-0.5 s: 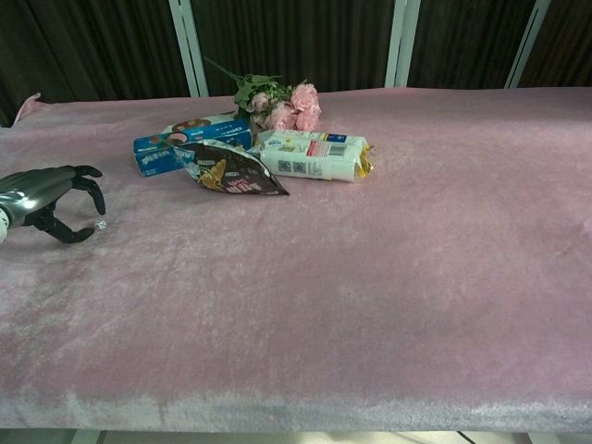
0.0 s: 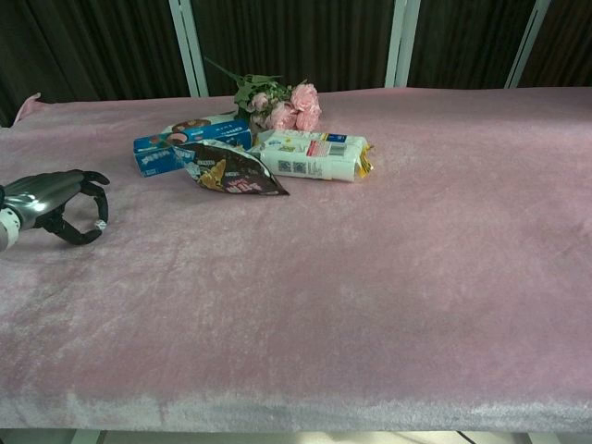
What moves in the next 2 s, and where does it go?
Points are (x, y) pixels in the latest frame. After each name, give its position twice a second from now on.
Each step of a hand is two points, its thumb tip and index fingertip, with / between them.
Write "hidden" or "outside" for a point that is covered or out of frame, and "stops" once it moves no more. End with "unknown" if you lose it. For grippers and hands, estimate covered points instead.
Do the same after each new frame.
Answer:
small white die: (101, 225) (98, 222) (137, 205) (139, 222) (140, 226)
robot hand: (100, 231)/(104, 222) (101, 228)/(100, 219) (138, 212)/(140, 202) (80, 204)/(101, 138) outside

